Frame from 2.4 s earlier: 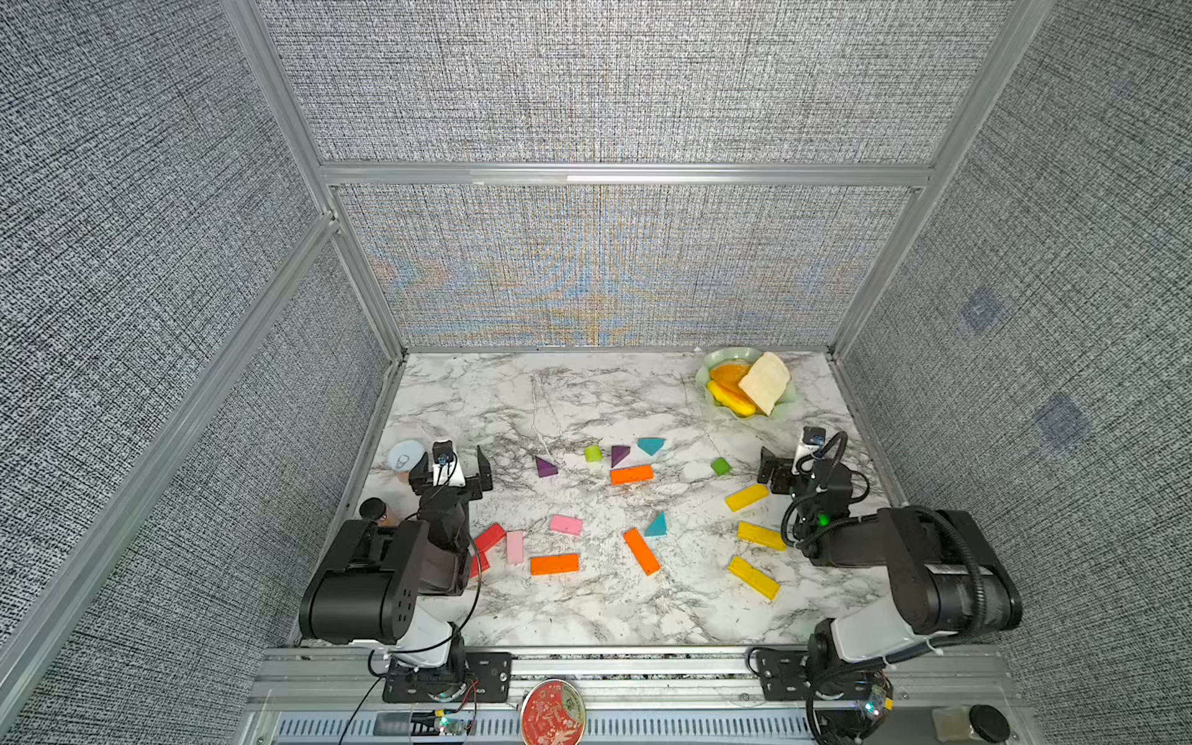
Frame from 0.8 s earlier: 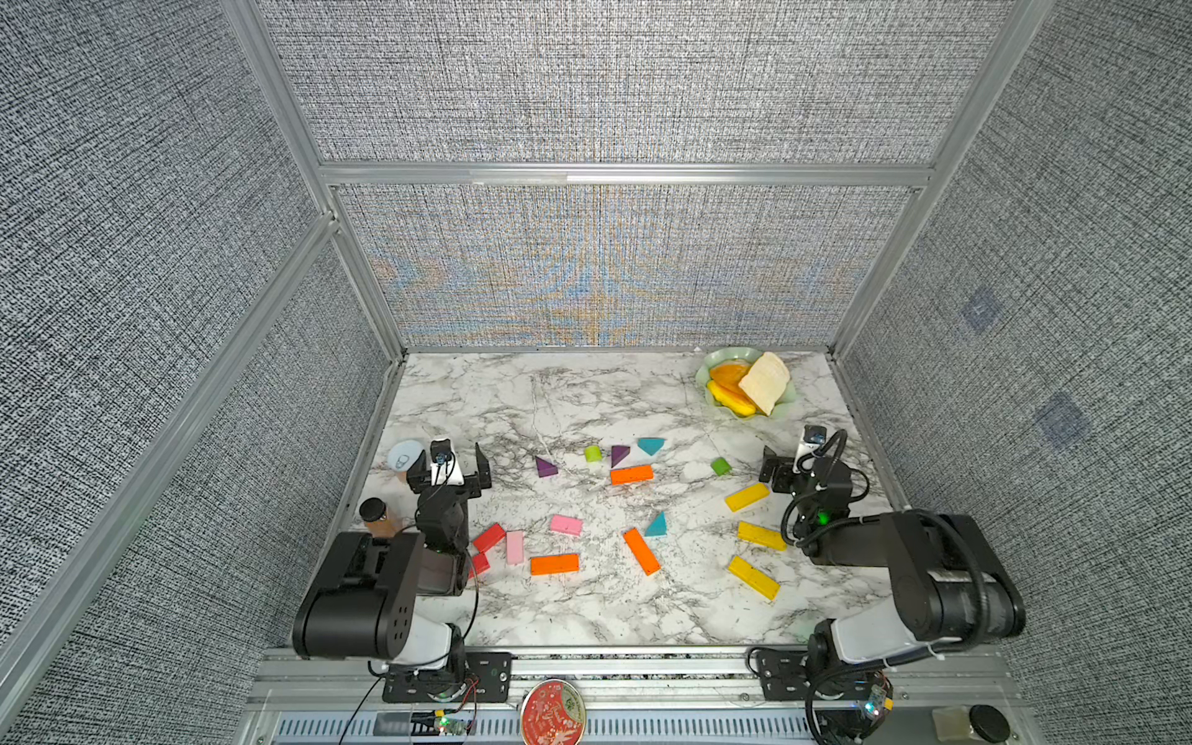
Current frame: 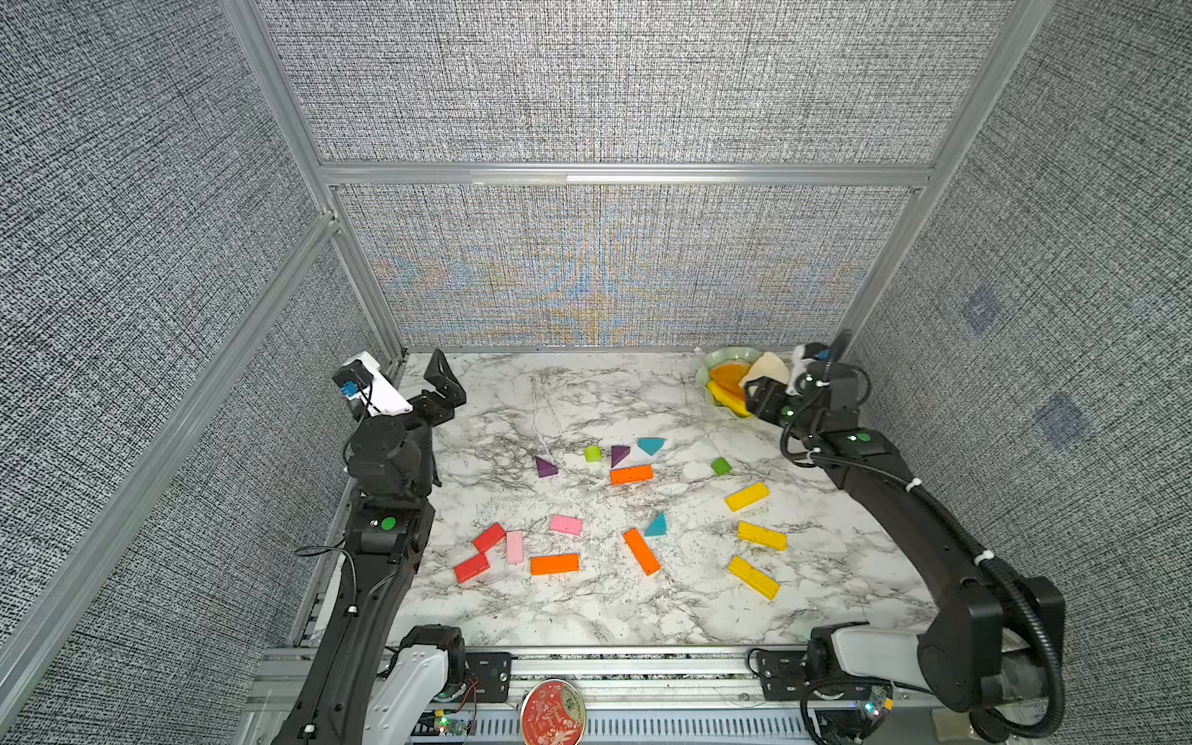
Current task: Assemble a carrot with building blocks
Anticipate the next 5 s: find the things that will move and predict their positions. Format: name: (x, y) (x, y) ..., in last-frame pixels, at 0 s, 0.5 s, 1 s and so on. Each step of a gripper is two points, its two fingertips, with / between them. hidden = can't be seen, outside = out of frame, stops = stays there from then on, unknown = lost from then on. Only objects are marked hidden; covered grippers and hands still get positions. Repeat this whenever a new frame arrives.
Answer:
robot's left gripper: (388, 373)/(439, 350) (446, 393)/(480, 372) stops
robot's right gripper: (751, 384)/(778, 395) (616, 447)/(641, 433) (547, 483)/(570, 457) (530, 474)/(551, 452) (532, 473)/(549, 454) (536, 469)/(546, 458) (538, 460)/(546, 452) (553, 438)/(562, 431) (558, 448)/(567, 442) (553, 455)/(561, 448) (551, 455)/(568, 439)

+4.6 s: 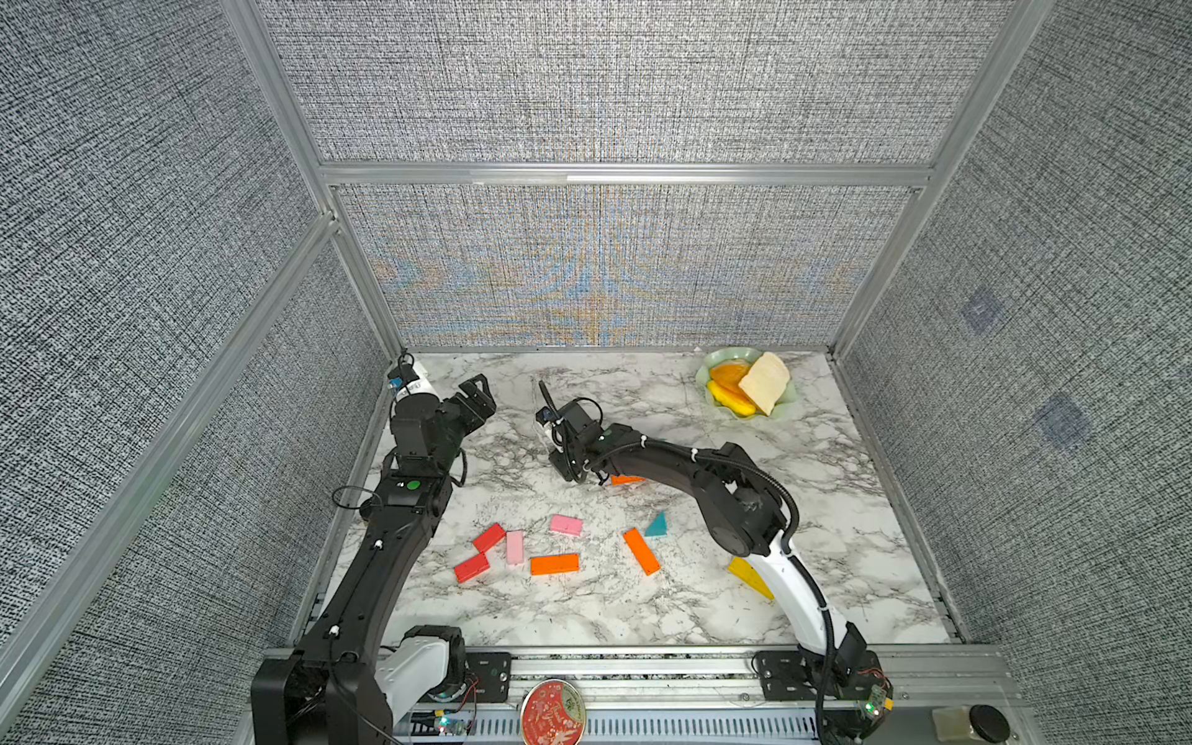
robot's left gripper: (450, 399)/(483, 377) (450, 399)/(483, 377) (458, 400)/(490, 380) (485, 398)/(513, 382) stops
robot's right gripper: (553, 457)/(564, 447) (552, 451)/(568, 435) (592, 440)/(595, 438) (596, 453)/(605, 446) (590, 456)/(599, 449) (586, 461)/(595, 453) (592, 442)/(597, 438) stops

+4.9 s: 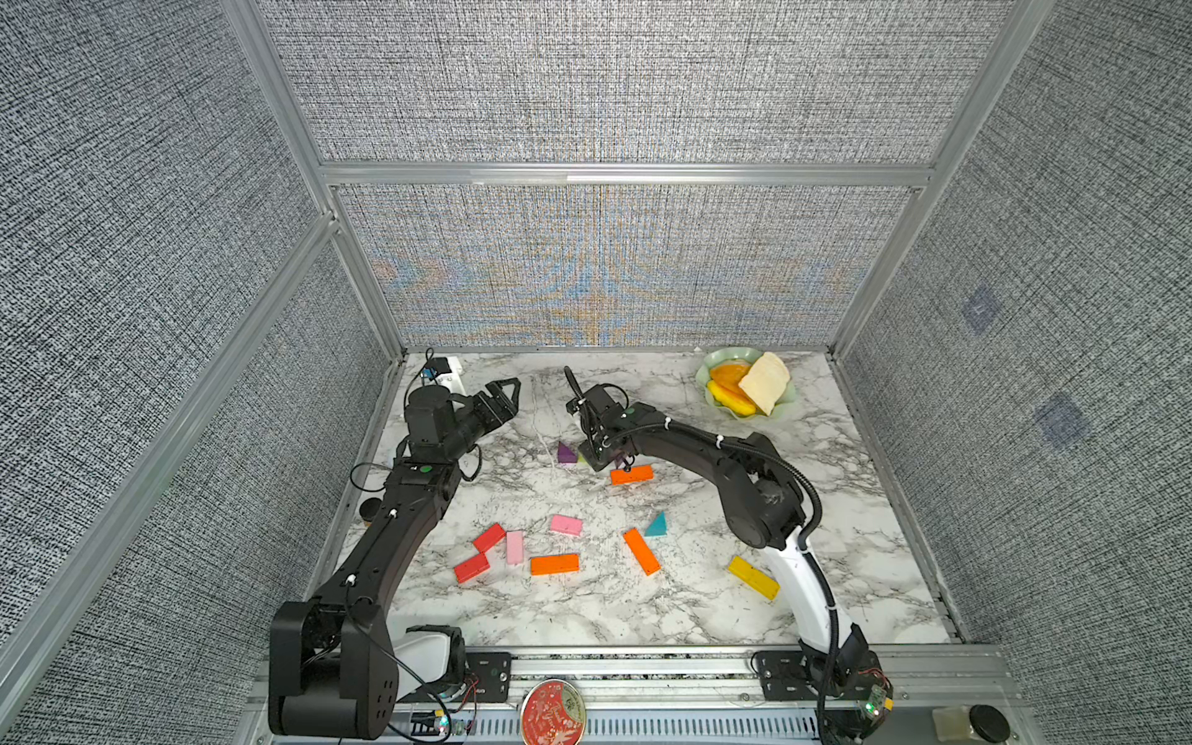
robot's right gripper: (592, 448)/(597, 445) (593, 439)/(613, 424) (607, 451)/(631, 436) (627, 458)/(648, 446) (638, 442)/(659, 432) (632, 438)/(654, 429) (609, 448)/(640, 435) (610, 448)/(633, 439) (612, 447)/(631, 439) (608, 439)/(634, 430) (607, 429)/(629, 425)

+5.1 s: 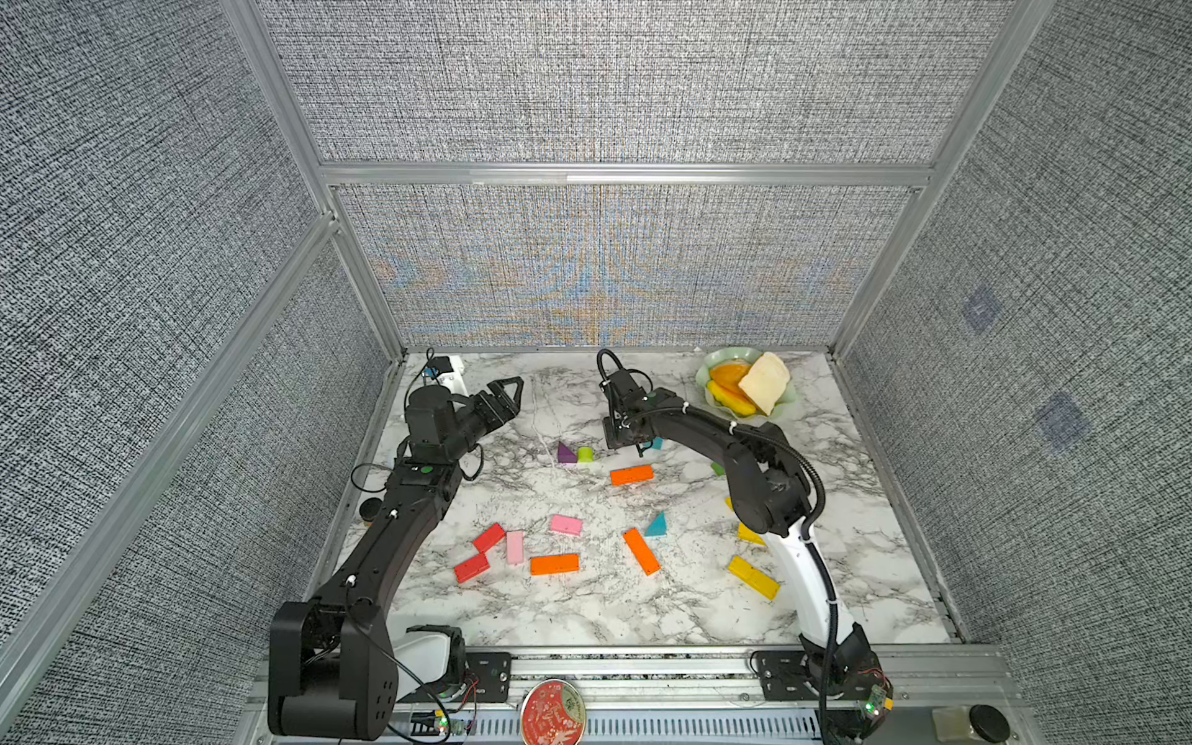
robot's right gripper: (608, 432)/(630, 428) (613, 435)/(625, 432) (611, 434)/(623, 432) (599, 446)/(611, 444) (596, 445)/(614, 443) (616, 450)/(630, 447) (606, 459)/(625, 452) (601, 456)/(624, 447) (600, 451)/(622, 442) (594, 432)/(620, 422) (596, 431)/(622, 421)

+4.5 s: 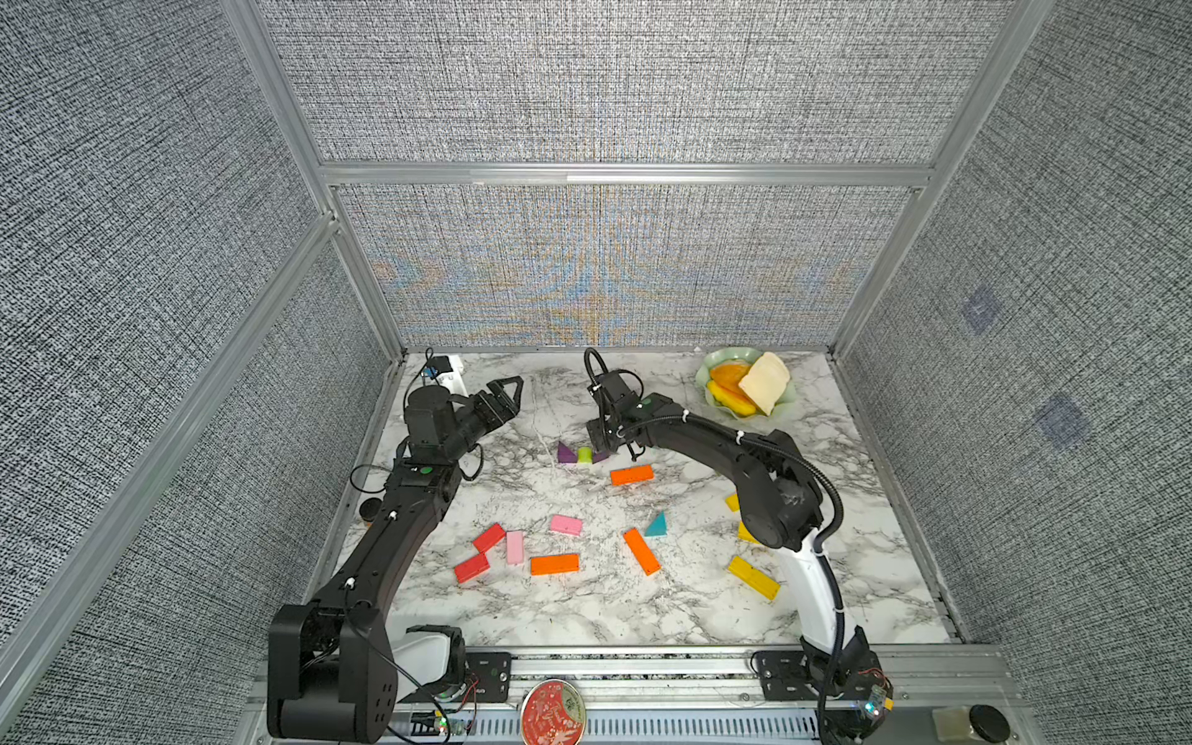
robot's left gripper: (494, 395)/(521, 380) (494, 395)/(521, 380) (494, 395)/(521, 380) (494, 395)/(521, 380) (494, 395)/(521, 380) (525, 402)/(552, 390) (528, 402)/(554, 390) (530, 402)/(555, 389) (528, 401)/(554, 389) (521, 396)/(548, 385) (519, 395)/(547, 384)
robot's right gripper: (594, 432)/(620, 422) (596, 431)/(622, 421) (600, 430)/(626, 420) (601, 430)/(627, 420) (604, 424)/(635, 412) (615, 459)/(656, 449) (614, 475)/(655, 466) (612, 474)/(652, 468) (592, 470)/(632, 462) (567, 475)/(607, 470) (565, 475)/(607, 472)

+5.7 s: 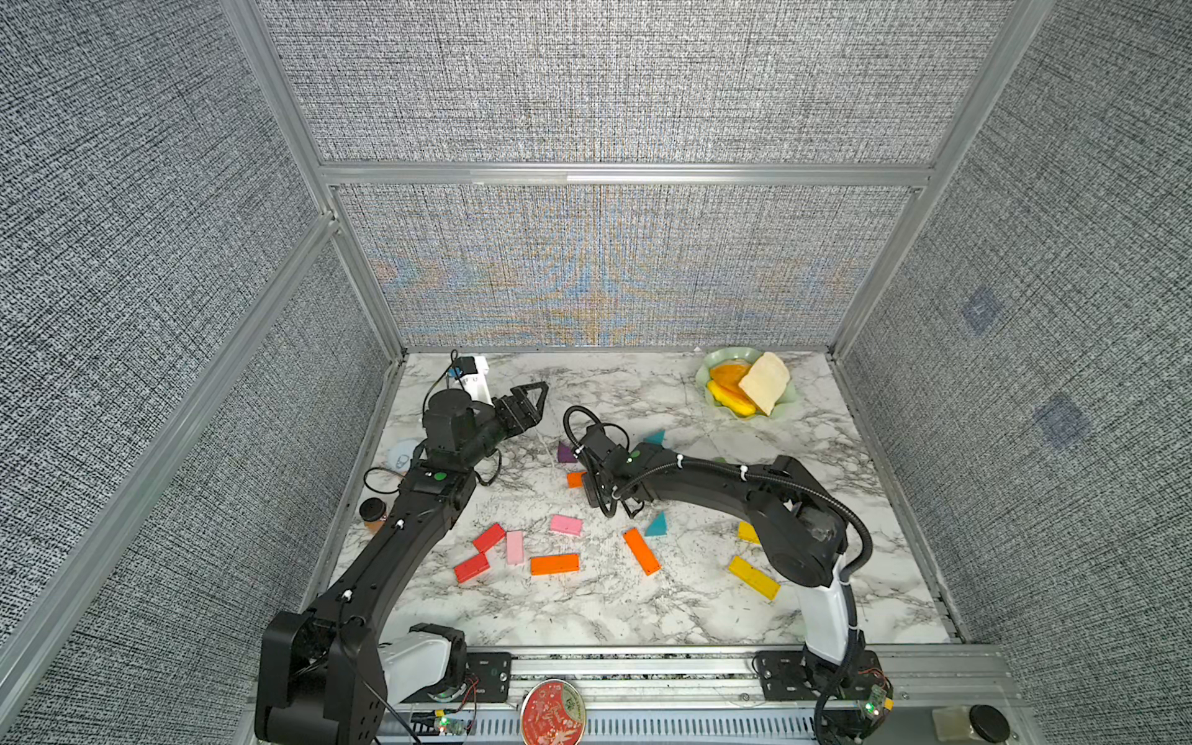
robot's right gripper: (591, 485)/(616, 477) (588, 482)/(611, 472) (583, 480)/(606, 471) (582, 477)/(607, 469) (582, 475)/(608, 467) (584, 474)/(611, 466) (581, 474)/(612, 465) (580, 473)/(612, 464) (580, 472)/(612, 463) (587, 485)/(616, 474) (550, 556)/(569, 531)

